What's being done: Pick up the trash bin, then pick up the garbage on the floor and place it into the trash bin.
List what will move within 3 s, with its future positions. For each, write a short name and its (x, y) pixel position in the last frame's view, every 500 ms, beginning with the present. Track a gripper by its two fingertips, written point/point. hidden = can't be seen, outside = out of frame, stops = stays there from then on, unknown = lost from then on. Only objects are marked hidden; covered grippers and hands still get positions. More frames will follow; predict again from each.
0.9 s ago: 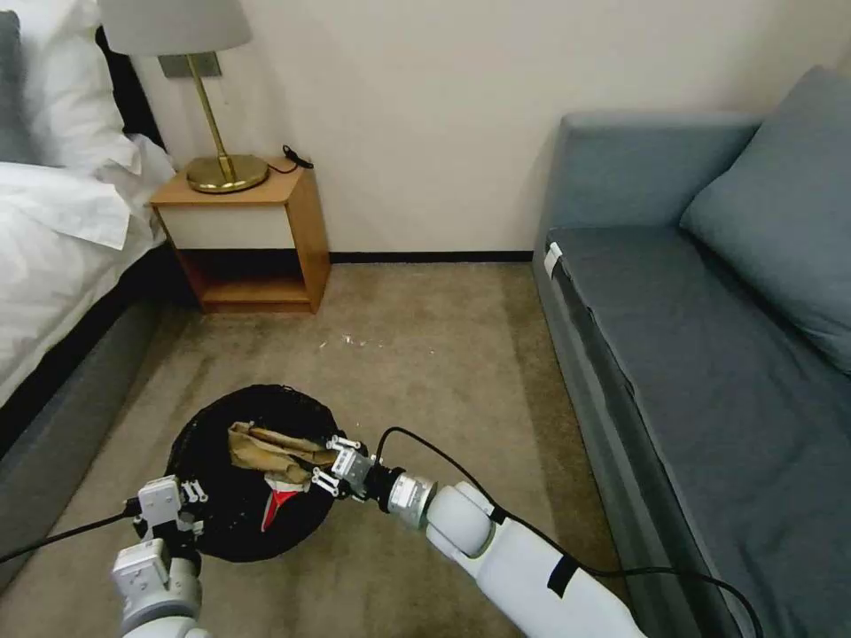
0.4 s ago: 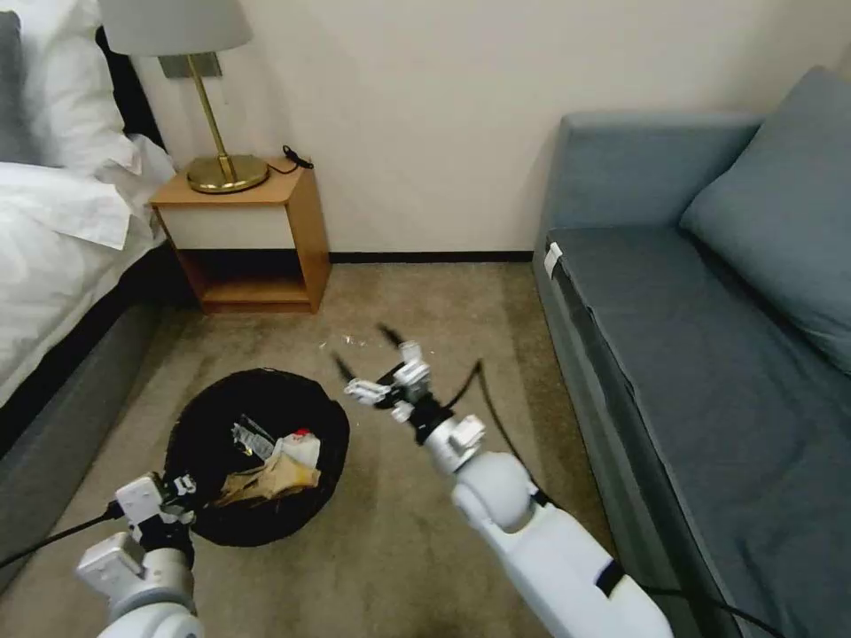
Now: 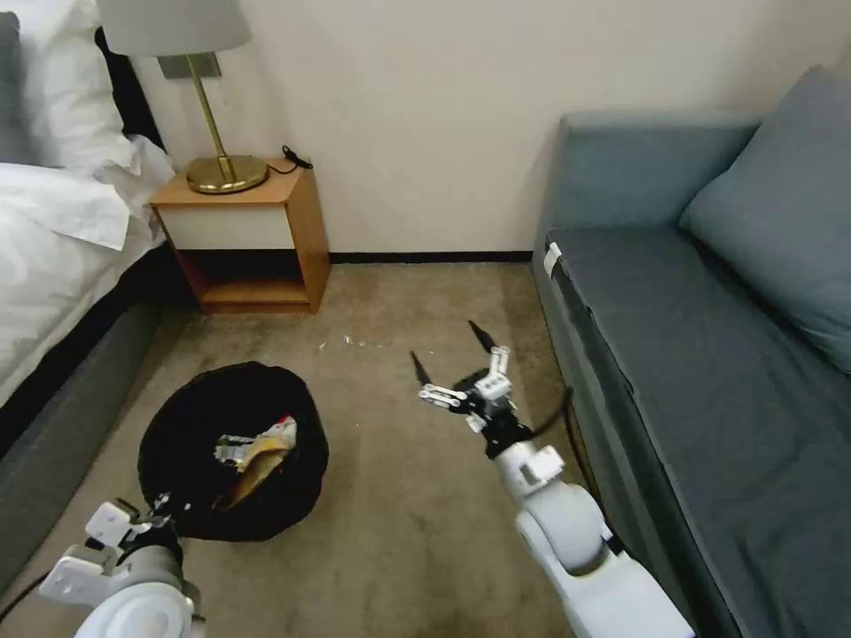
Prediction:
trash bin with black liner: (234, 452) (222, 494) (234, 490) stops
crumpled brown paper bag: (254, 473) (223, 497) (231, 490) stops
red and white wrapper: (278, 436) (261, 488) (271, 488) stops
silvery plastic trash: (234, 449) (246, 496) stops
robot's left gripper: (167, 493)/(169, 490) (166, 541)/(167, 538) (126, 516)/(151, 478) (148, 410)/(228, 396) (169, 419)/(245, 406) (205, 393)/(275, 391) (223, 394)/(288, 395)
robot's right gripper: (472, 326)/(415, 355) (506, 358)/(446, 384) (503, 361)/(443, 387) (587, 376)/(520, 385) (623, 400)/(552, 403) (614, 381)/(544, 386) (606, 380)/(537, 389)

